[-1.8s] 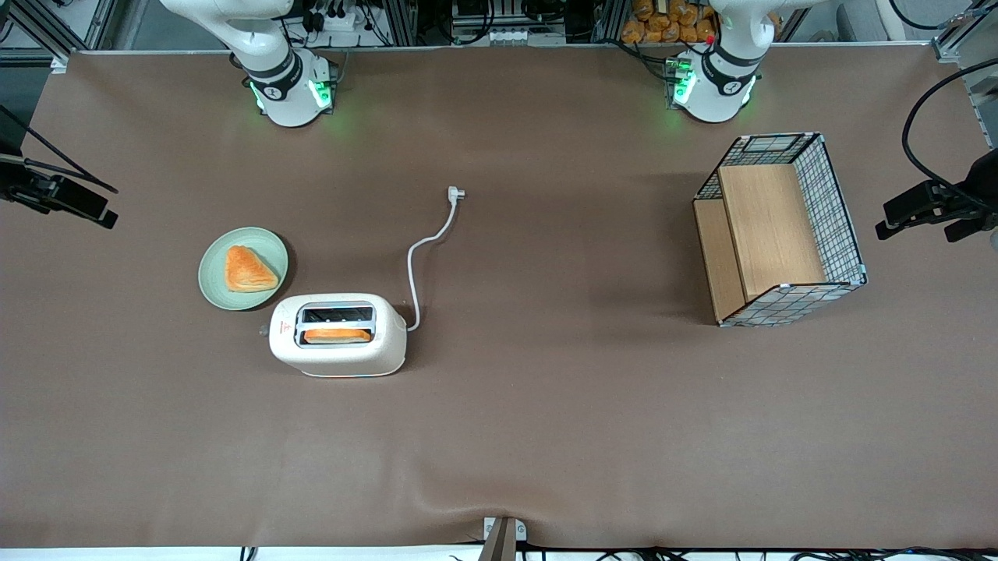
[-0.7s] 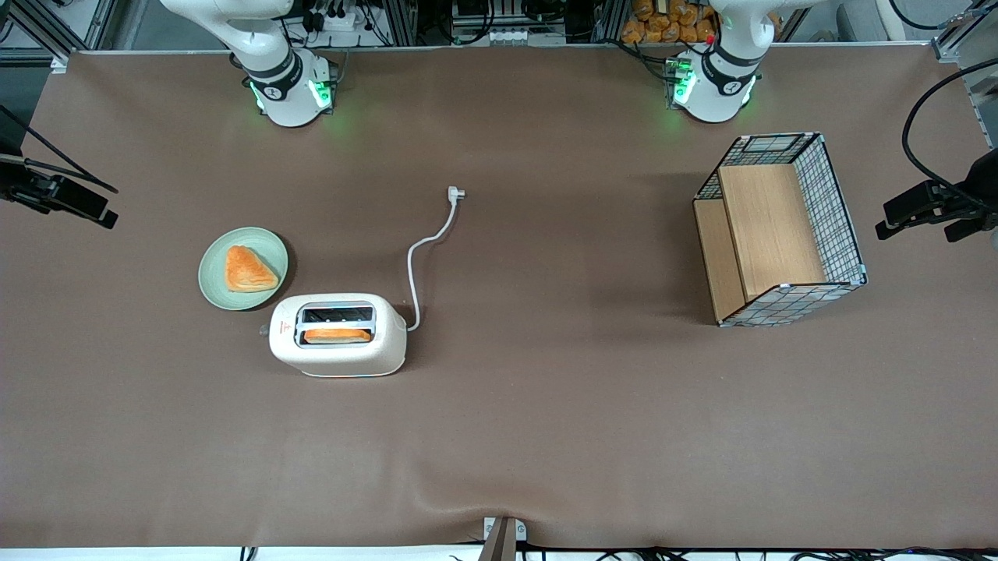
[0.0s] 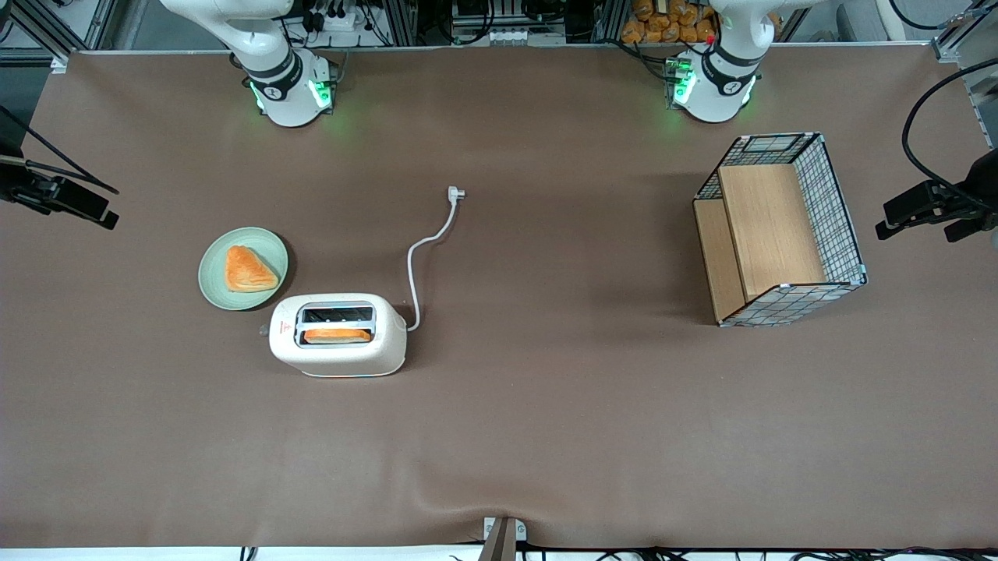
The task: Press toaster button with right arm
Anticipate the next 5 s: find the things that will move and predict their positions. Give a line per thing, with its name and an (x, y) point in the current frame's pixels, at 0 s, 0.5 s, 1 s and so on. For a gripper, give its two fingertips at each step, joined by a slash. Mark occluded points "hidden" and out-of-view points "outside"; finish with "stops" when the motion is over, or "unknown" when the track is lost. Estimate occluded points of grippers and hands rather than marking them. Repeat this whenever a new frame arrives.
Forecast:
gripper: (56, 210)/(113, 223) (54, 210)/(112, 223) (56, 210)/(113, 223) (61, 215)/(118, 228) (88, 237)/(138, 250) (101, 266)/(149, 278) (130, 301)/(173, 313) (173, 312)/(198, 321) (213, 339)/(214, 340) (236, 342)/(236, 342) (260, 339)/(260, 340)

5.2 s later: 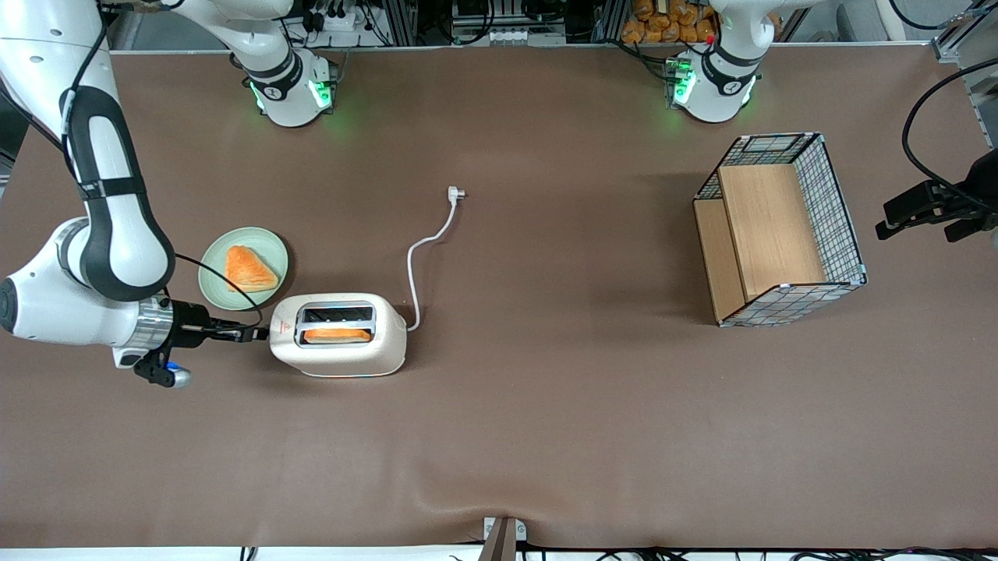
gripper: (265, 335)/(265, 335) (267, 330)/(267, 330) (268, 327)/(268, 327) (272, 327)/(272, 327) (276, 329)/(276, 329) (277, 331)/(277, 331) (277, 332)/(277, 332) (277, 332)/(277, 332) (247, 334)/(250, 335) (188, 325)/(215, 330) (152, 306)/(194, 307)

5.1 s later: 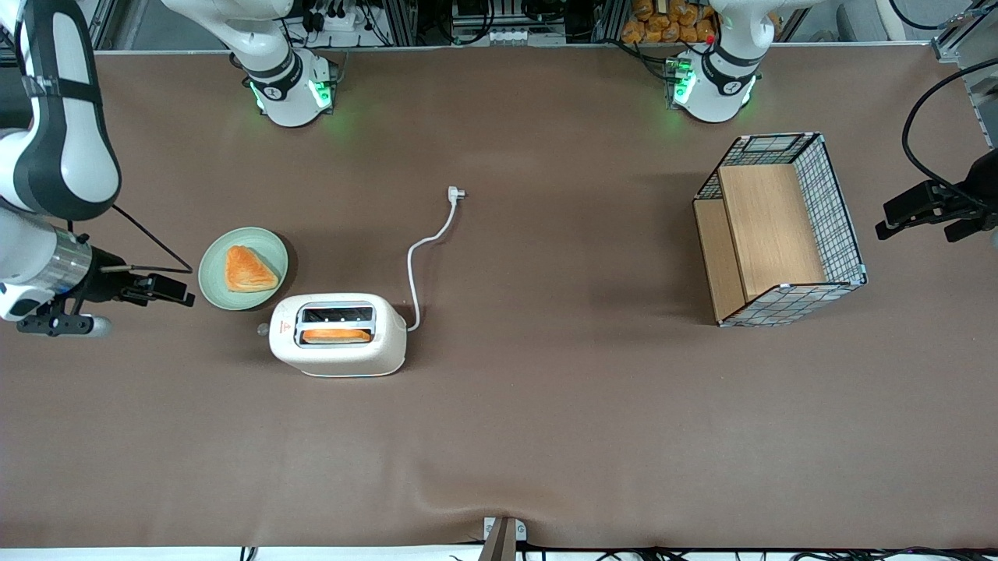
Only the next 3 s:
gripper: (150, 302)/(192, 303) (145, 293)/(187, 296) (107, 259)/(158, 261) (109, 219)/(165, 221) (60, 194)/(119, 200) (57, 187)/(116, 193) (60, 186)/(119, 192)

